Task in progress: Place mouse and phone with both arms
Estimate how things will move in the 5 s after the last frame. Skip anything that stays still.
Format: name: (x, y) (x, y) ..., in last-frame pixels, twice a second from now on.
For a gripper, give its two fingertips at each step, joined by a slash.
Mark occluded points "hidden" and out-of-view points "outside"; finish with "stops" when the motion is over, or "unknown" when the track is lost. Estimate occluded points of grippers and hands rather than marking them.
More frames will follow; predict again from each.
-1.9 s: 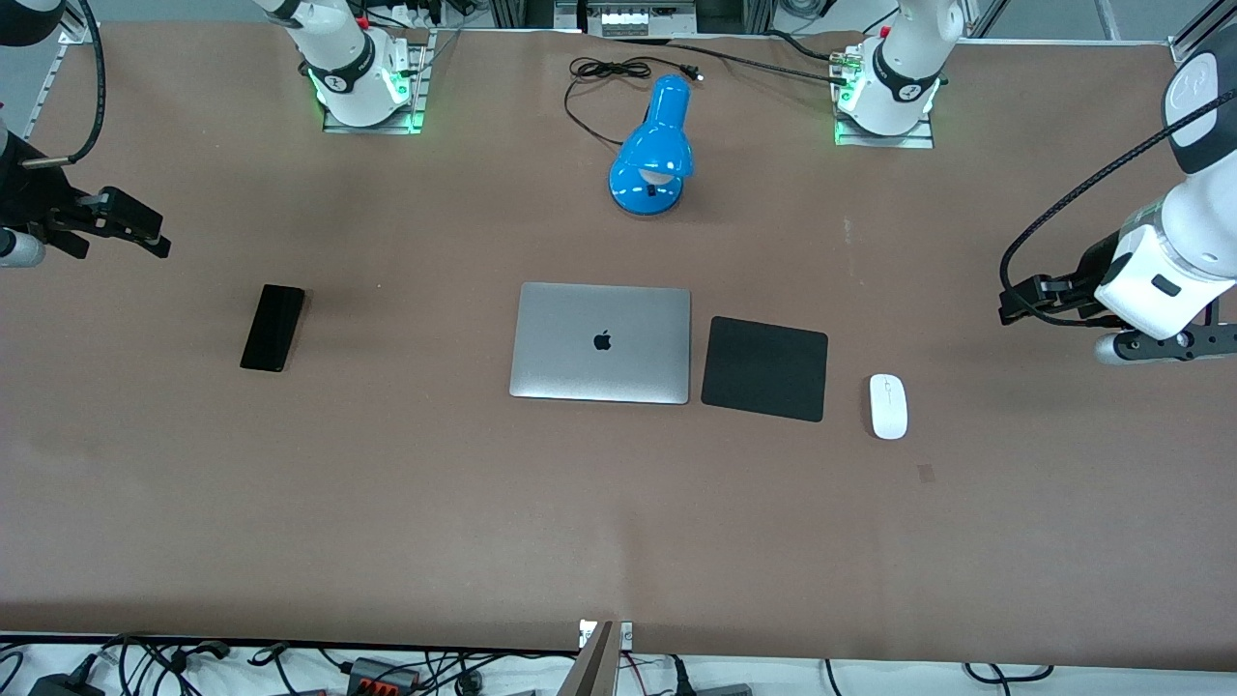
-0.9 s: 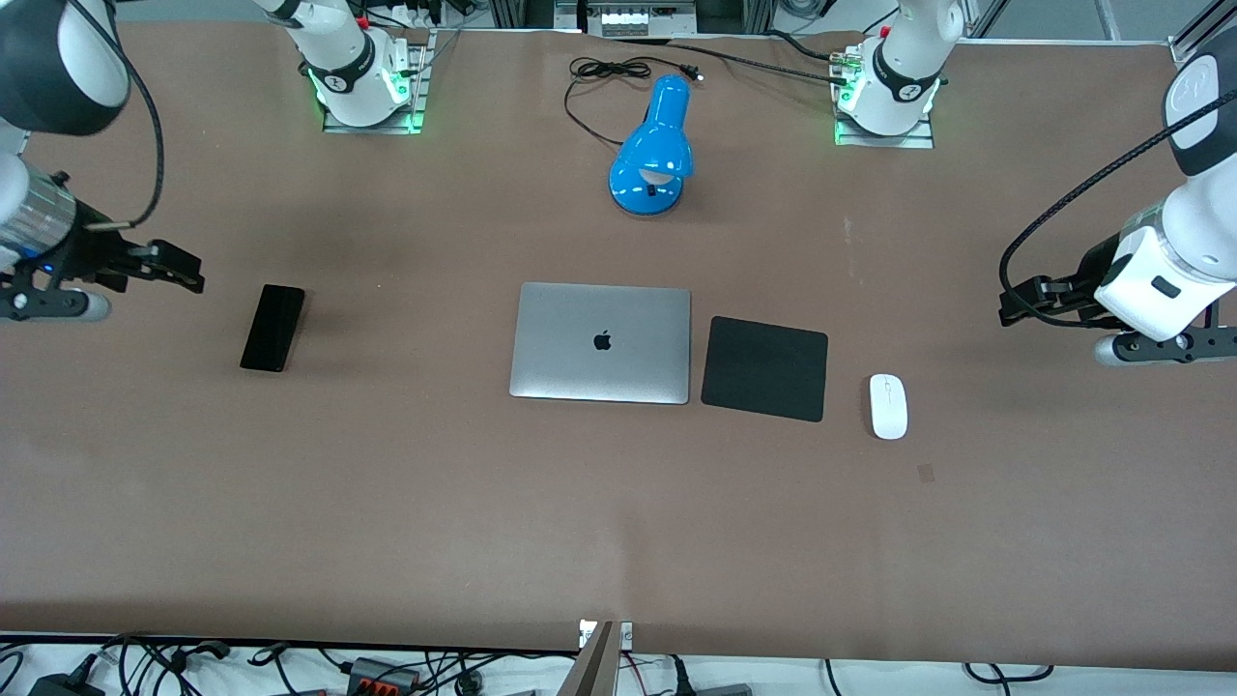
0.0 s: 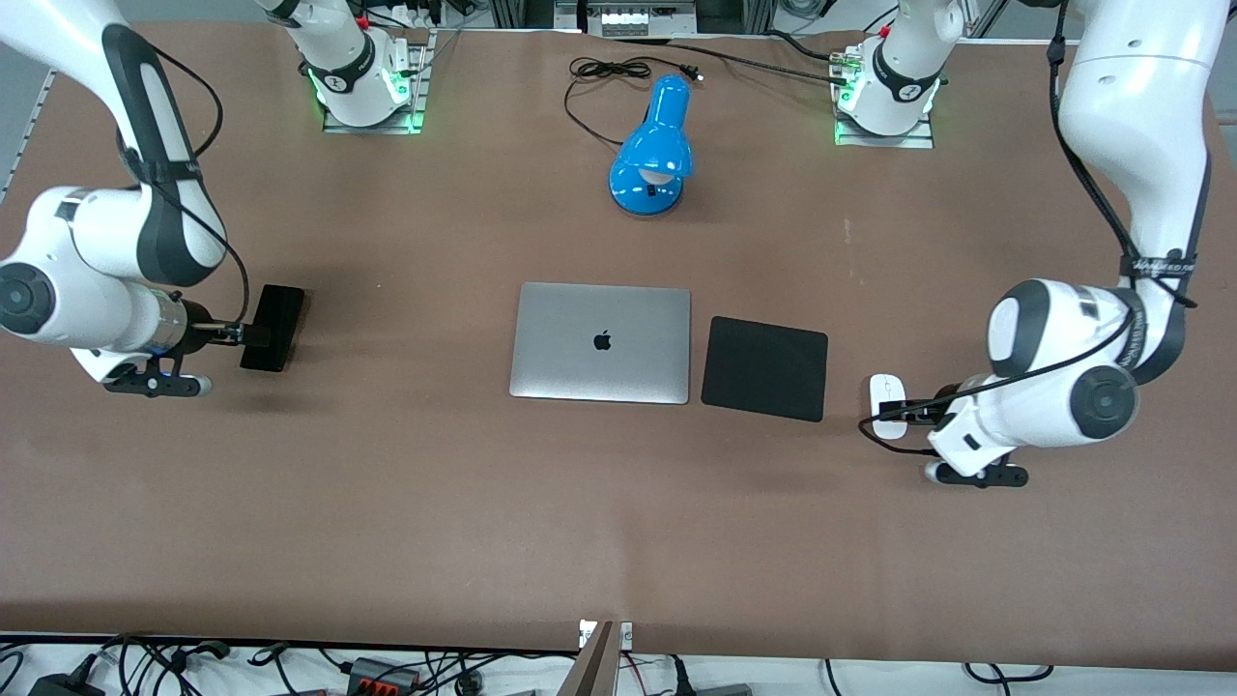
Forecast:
black phone: (273, 327) (273, 327) (273, 327) (273, 327) (273, 327) (273, 327) (274, 329) (270, 329) (286, 331) (361, 337) (419, 340)
white mouse: (887, 406) (887, 406) (887, 406) (887, 406) (887, 406) (887, 406) (885, 405) (858, 396) (804, 381) (784, 374) (774, 372)
robot's left gripper: (883, 414)/(936, 417) (876, 412)/(929, 418) (862, 409)/(913, 416) (860, 408)/(911, 414) (861, 407)/(912, 414) (859, 405)/(908, 411) (866, 407)/(898, 411) (838, 399)/(871, 405) (771, 375)/(804, 380) (758, 369)/(790, 374) (753, 372)/(798, 379)
robot's right gripper: (210, 336)/(264, 340) (233, 331)/(281, 337) (245, 328)/(291, 336) (249, 329)/(295, 337) (252, 329)/(297, 337) (252, 329)/(295, 337) (255, 330)/(292, 337) (252, 328)/(290, 335) (263, 340)/(305, 342) (355, 345)/(396, 349) (401, 343)/(441, 346)

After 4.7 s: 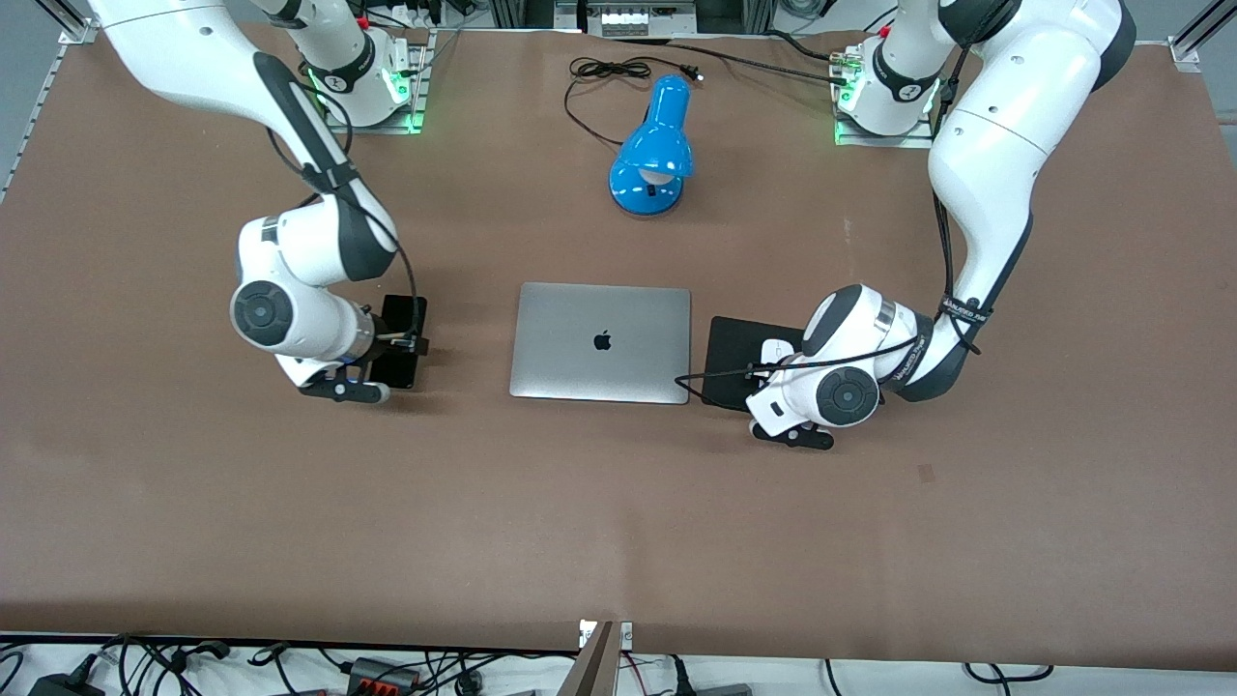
black phone: (398, 340) (439, 341) (468, 344) stops
robot's left gripper: (755, 369)/(789, 375) (784, 381)/(836, 386) (894, 390)/(954, 385) (975, 336)/(1045, 324) (974, 329)/(1040, 315) (982, 331)/(1048, 317) (988, 323)/(1054, 311) (998, 315)/(1066, 303) (999, 312)/(1069, 301) (1042, 317)/(1109, 302) (1018, 307)/(1091, 299)
robot's right gripper: (379, 344)/(419, 348) (420, 345)/(460, 349) (447, 346)/(485, 351) (448, 348)/(486, 353) (450, 347)/(490, 352) (436, 358)/(485, 365) (350, 361)/(410, 362) (260, 338)/(329, 341) (159, 330)/(233, 335) (49, 318)/(130, 322) (67, 295)/(145, 299)

